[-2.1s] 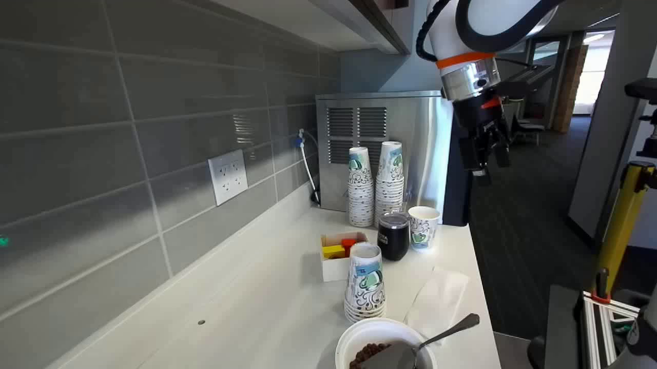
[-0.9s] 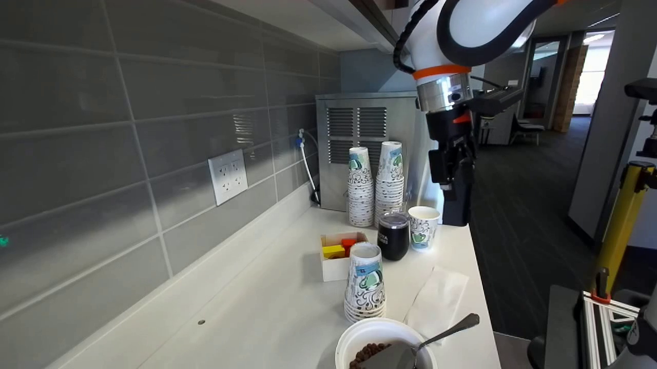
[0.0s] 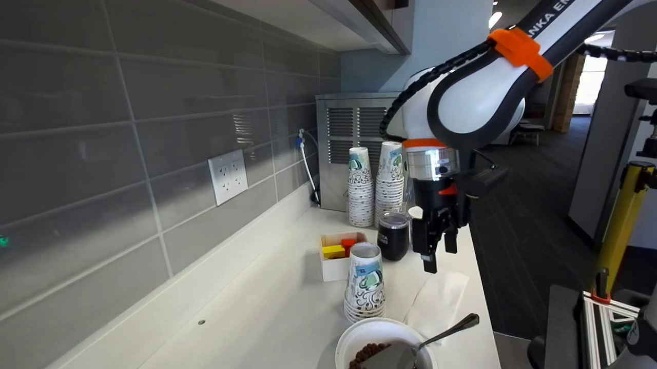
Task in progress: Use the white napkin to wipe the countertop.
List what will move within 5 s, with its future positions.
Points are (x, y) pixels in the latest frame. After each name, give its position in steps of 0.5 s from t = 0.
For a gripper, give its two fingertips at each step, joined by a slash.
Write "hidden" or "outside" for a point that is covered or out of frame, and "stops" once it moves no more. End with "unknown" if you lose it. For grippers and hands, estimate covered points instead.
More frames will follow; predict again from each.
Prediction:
white napkin: (437, 303) (437, 303) (437, 303) (437, 303) (438, 301) (438, 296) (424, 286) (403, 278) (419, 291) (427, 304) (441, 325)
gripper: (450, 252)/(432, 271) (444, 283)/(424, 302) (446, 299)/(426, 318) (441, 308)/(427, 321) (431, 314)/(429, 316) (435, 306)/(432, 307) (416, 293)/(413, 294) (393, 292)/(390, 293) (416, 304)/(413, 306) (423, 317)/(420, 319) (438, 335)/(435, 338)

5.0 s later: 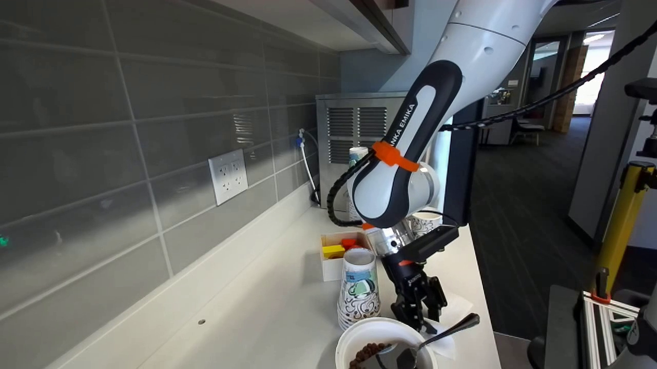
white napkin: (441, 325) (453, 315) (438, 295) (431, 302) (437, 314) (454, 318) (458, 302) (456, 282) (452, 278) (434, 290) (421, 304)
gripper: (438, 335)/(435, 338) (450, 326)/(447, 329) (428, 314)/(425, 316) (411, 313)/(408, 315) (436, 338)/(434, 340) (442, 335)/(438, 337) (442, 316)/(437, 317) (443, 277)/(439, 278) (443, 275)/(439, 276) (429, 286)/(426, 288) (416, 300)/(414, 302)

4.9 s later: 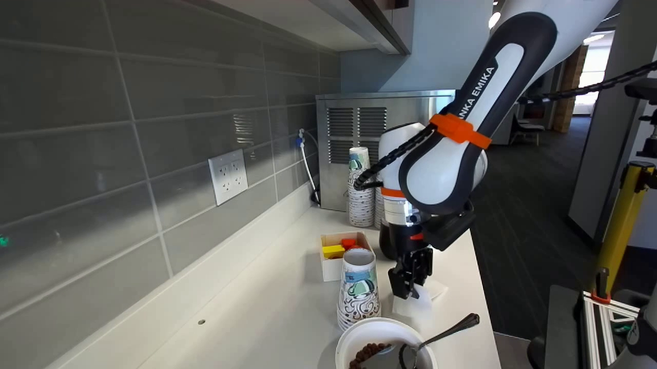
white napkin: (419, 302) (436, 318) (454, 325) (462, 314) (438, 303) (413, 300) (411, 303) (429, 300) (437, 295) (434, 300) (432, 305)
gripper: (417, 298)/(415, 300) (428, 320)/(427, 323) (459, 333)/(457, 336) (455, 319)/(452, 321) (428, 308)/(425, 309) (403, 301)/(400, 302) (404, 306)/(402, 308) (425, 302)/(422, 304) (432, 290)/(428, 292) (443, 293)/(440, 295) (436, 305)/(433, 308)

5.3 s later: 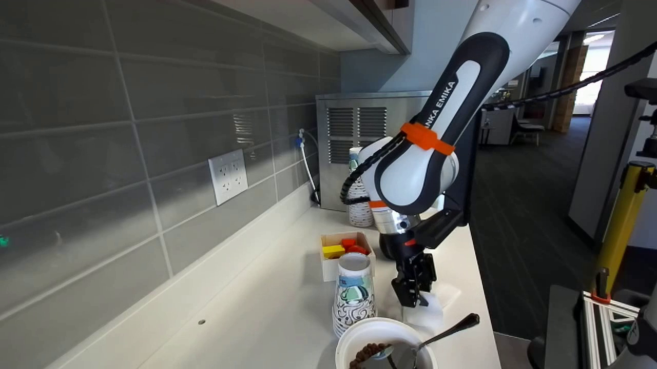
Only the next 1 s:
gripper: (427, 306)/(425, 309) (423, 299)/(417, 311) (428, 285)/(416, 308)

